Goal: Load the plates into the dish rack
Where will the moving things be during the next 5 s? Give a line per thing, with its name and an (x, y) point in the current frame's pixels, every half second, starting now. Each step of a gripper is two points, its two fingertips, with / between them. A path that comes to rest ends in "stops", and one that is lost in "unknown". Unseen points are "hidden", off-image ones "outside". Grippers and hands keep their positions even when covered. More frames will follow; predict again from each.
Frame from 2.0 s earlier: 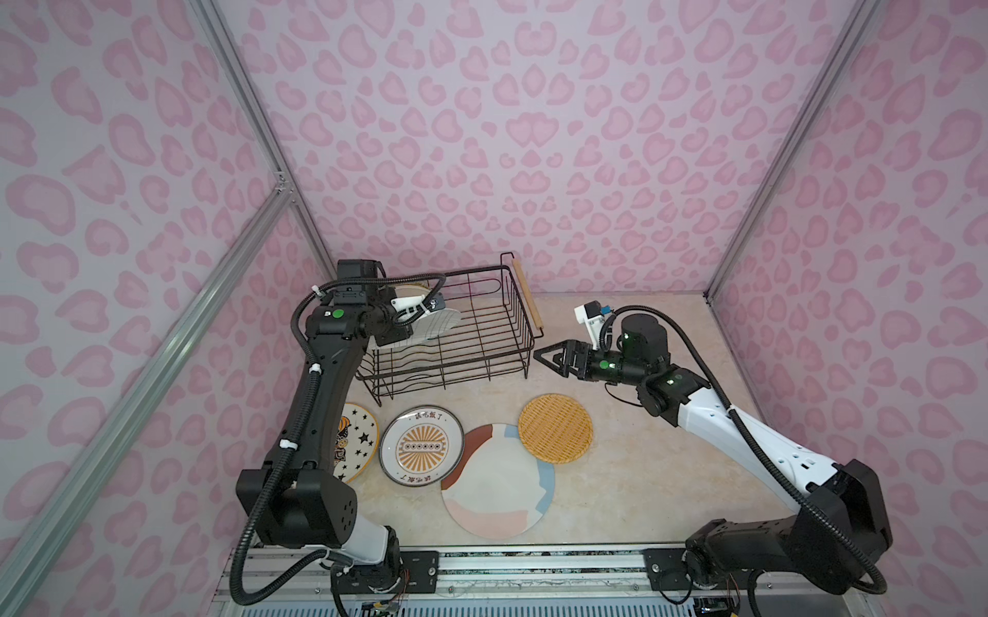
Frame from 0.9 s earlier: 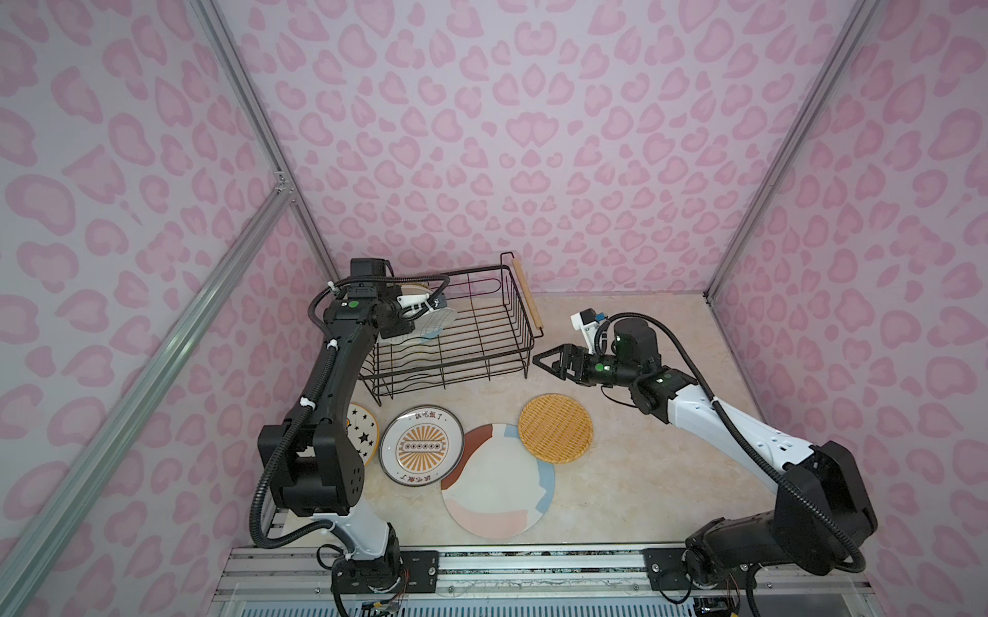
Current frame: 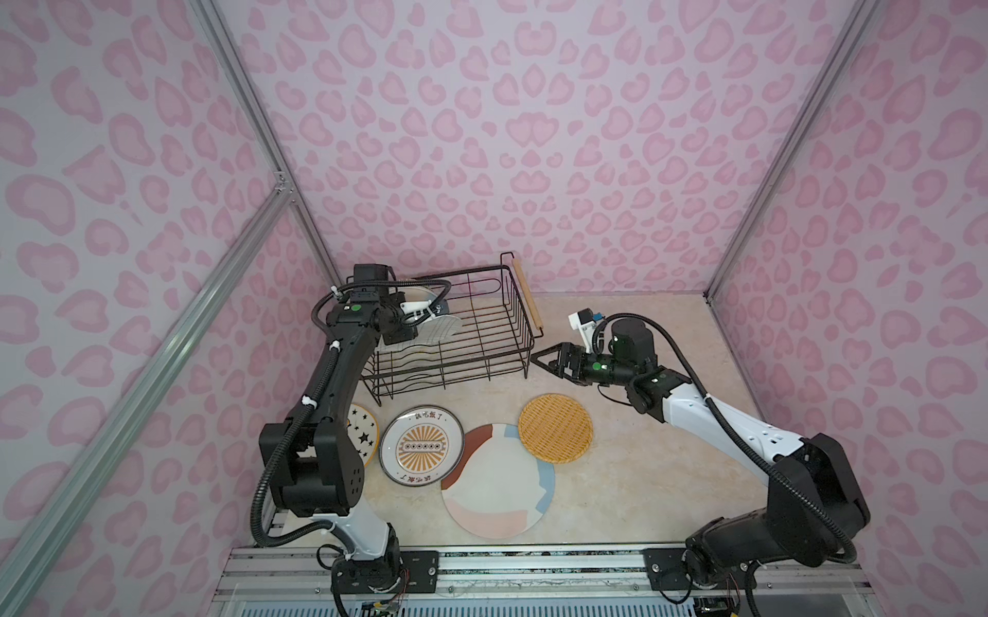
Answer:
robot's left gripper: (412, 316)/(412, 318) (413, 314)/(413, 317) (409, 312)/(411, 319) (400, 294)/(409, 322) (383, 273)/(400, 308) (371, 263)/(392, 295) (362, 256)/(388, 285) (358, 259)/(388, 286) (356, 260)/(395, 280) (350, 277)/(395, 271) (386, 344)/(409, 325)
robot's right gripper: (533, 357)/(549, 365) (532, 358)/(548, 367) (531, 356)/(547, 364) (531, 356)/(547, 364) (532, 354)/(547, 363) (536, 349)/(552, 357) (544, 346)/(562, 353) (549, 344)/(569, 351) (549, 337)/(569, 345) (546, 338)/(565, 348) (549, 319)/(568, 329)

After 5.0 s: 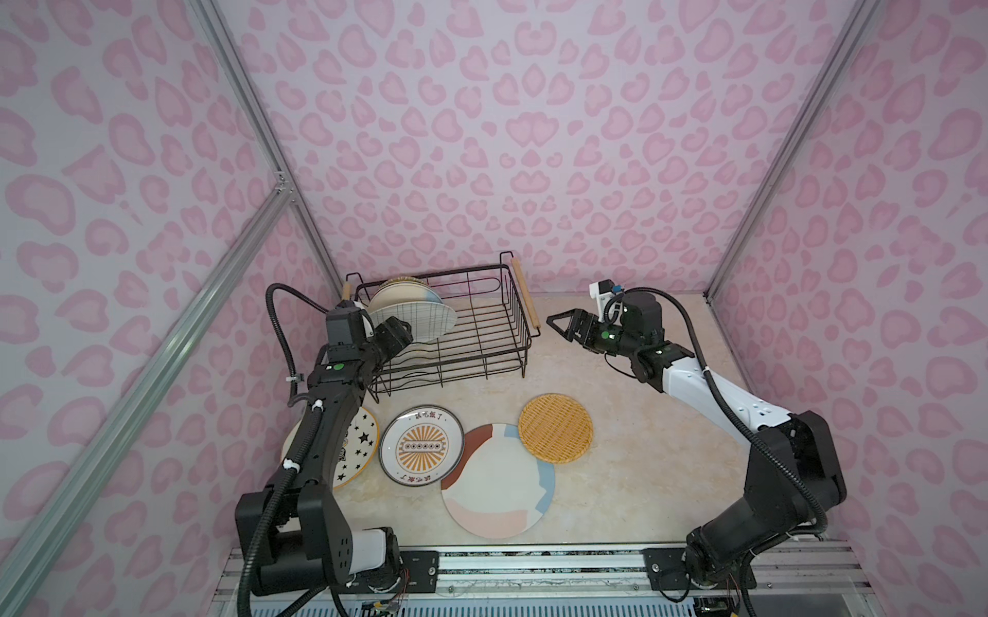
robot's left gripper: (386, 344)/(409, 325) (377, 327)/(396, 305) (368, 322)/(378, 302) (375, 315)/(378, 304) (385, 300)/(387, 293) (395, 316)/(397, 311) (390, 306)/(393, 299) (360, 349)/(388, 322) (335, 376)/(367, 346) (303, 347)/(325, 318) (321, 315)/(338, 297)
robot's right gripper: (549, 319)/(568, 329) (550, 325)/(567, 335) (550, 327)/(565, 337) (554, 329)/(569, 340) (556, 330)/(570, 341) (560, 329)/(573, 341) (540, 302)/(561, 301) (480, 305)/(499, 283) (444, 321)/(453, 301) (443, 328)/(450, 309) (469, 305)/(480, 290)

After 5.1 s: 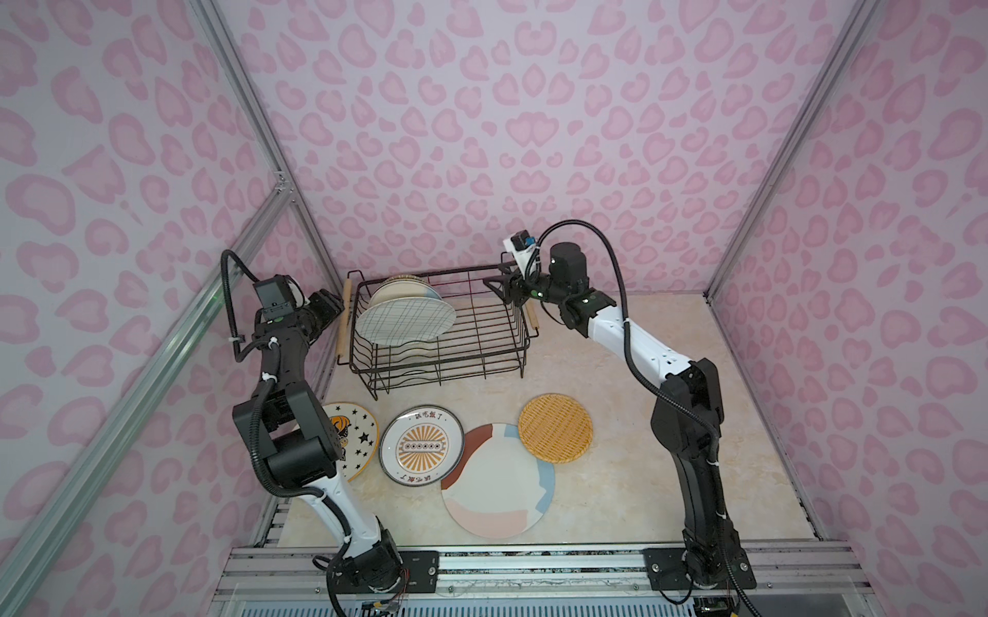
black wire dish rack: (438, 324) (444, 322) (449, 321) (498, 325) (546, 333) (587, 349) (587, 342) (563, 341) (587, 346) stops
white grid-patterned plate: (406, 319) (410, 318) (414, 316) (464, 317) (513, 321) (551, 329) (550, 327) (533, 329) (557, 358) stops
cream and blue plate with sprig motif: (404, 304) (408, 303) (412, 302) (464, 301) (515, 304) (557, 310) (557, 312) (537, 310) (557, 316) stops
robot's left gripper: (328, 315)/(343, 298) (345, 310)/(354, 301) (357, 305)/(362, 300) (407, 300)/(413, 296) (465, 296)/(470, 293) (505, 300)/(511, 297) (498, 300)/(508, 293) (482, 291)/(490, 285) (511, 300)/(519, 295) (497, 287)/(507, 280) (483, 298)/(497, 289)
robot's right gripper: (484, 281)/(498, 268) (515, 285)/(529, 285) (526, 289)/(530, 290) (576, 304)/(581, 306) (636, 321)/(640, 324) (680, 343)/(684, 346) (667, 321)/(687, 332) (648, 327)/(668, 334) (650, 310)/(667, 317) (626, 295)/(648, 295) (596, 337)/(623, 357)

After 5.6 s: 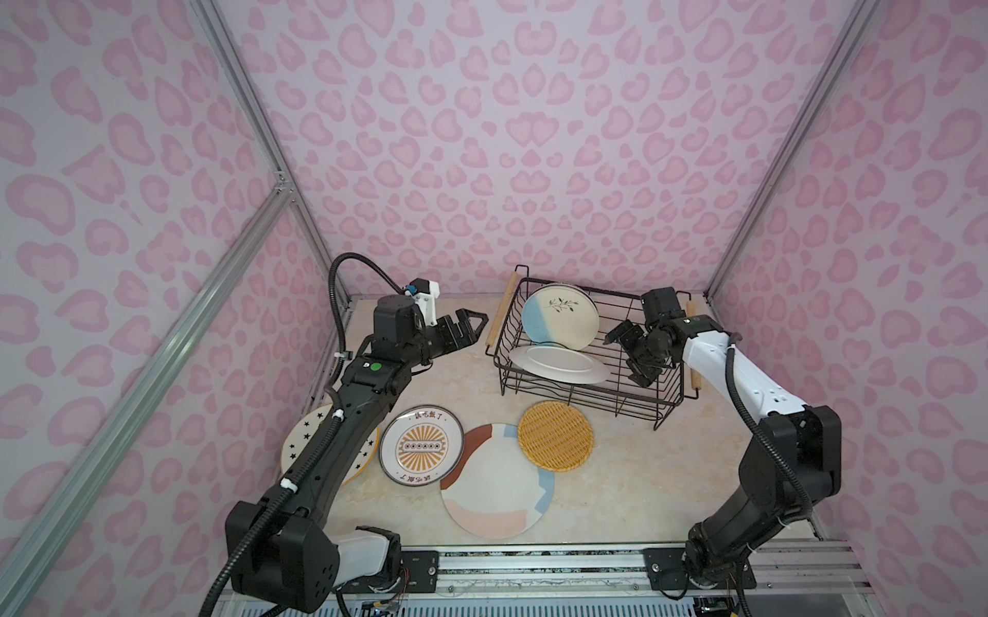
white grid-patterned plate: (562, 364) (562, 364) (559, 358) (556, 339) (557, 333) stops
robot's left gripper: (459, 330)/(487, 318) (445, 344)/(475, 335) (442, 350)/(473, 341) (443, 360)/(475, 351) (444, 360)/(474, 352) (444, 361)/(475, 353) (444, 361)/(474, 353) (448, 361)/(477, 354) (507, 339)/(541, 336) (464, 341)/(497, 332) (438, 369)/(474, 368)
robot's right gripper: (606, 344)/(630, 376) (591, 352)/(612, 384) (584, 336)/(601, 368) (579, 311)/(593, 342) (570, 293)/(584, 323) (559, 273)/(572, 303) (574, 261)/(593, 285) (597, 302)/(629, 312) (592, 318)/(623, 318) (564, 334)/(592, 308) (575, 317)/(591, 291)

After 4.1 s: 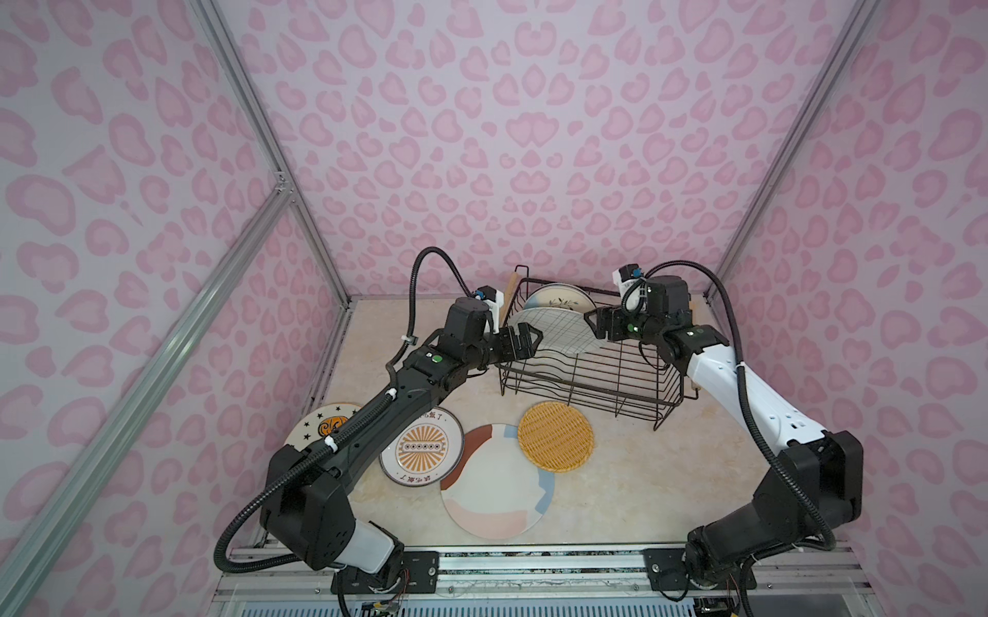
robot's left gripper: (507, 340)/(541, 334) (454, 349)/(487, 340) (443, 374)/(477, 375) (451, 366)/(483, 374) (452, 366)/(483, 374) (452, 367)/(483, 373) (452, 367)/(484, 373) (453, 367)/(484, 374) (452, 367)/(484, 373) (451, 367)/(482, 372) (425, 392)/(459, 384)
robot's right gripper: (585, 316)/(613, 311) (567, 336)/(594, 307) (575, 317)/(586, 295) (566, 327)/(572, 311) (563, 323)/(565, 319) (575, 312)/(575, 311) (573, 308)/(574, 307) (567, 307)/(567, 305) (559, 311)/(570, 290) (558, 303)/(577, 275) (567, 290)/(601, 271)

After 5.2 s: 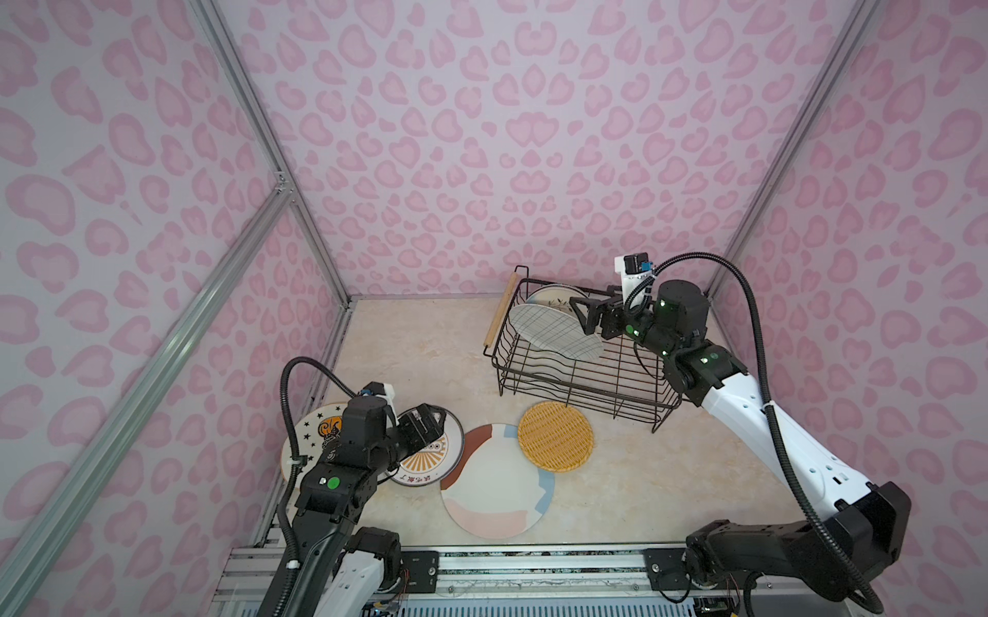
white plate with orange sunburst: (421, 446) (421, 446) (422, 442) (423, 432) (434, 421) (421, 412) (407, 357) (446, 313) (471, 307) (472, 306) (500, 294)
robot's left gripper: (412, 434)/(443, 413) (409, 504)/(433, 466) (423, 490)/(433, 461) (430, 474)/(432, 462) (427, 456)/(428, 452) (412, 446)/(413, 443) (394, 394)/(395, 391) (422, 349)/(424, 347) (445, 344)/(447, 343) (445, 342)/(447, 341) (438, 349)/(459, 335)
robot's right gripper: (571, 300)/(606, 289) (535, 350)/(565, 334) (526, 367)/(555, 351) (519, 376)/(546, 359) (520, 377)/(547, 360) (520, 379)/(548, 362) (523, 354)/(551, 342) (508, 320)/(532, 317) (503, 309)/(513, 311) (508, 304)/(509, 305) (533, 295)/(535, 295)

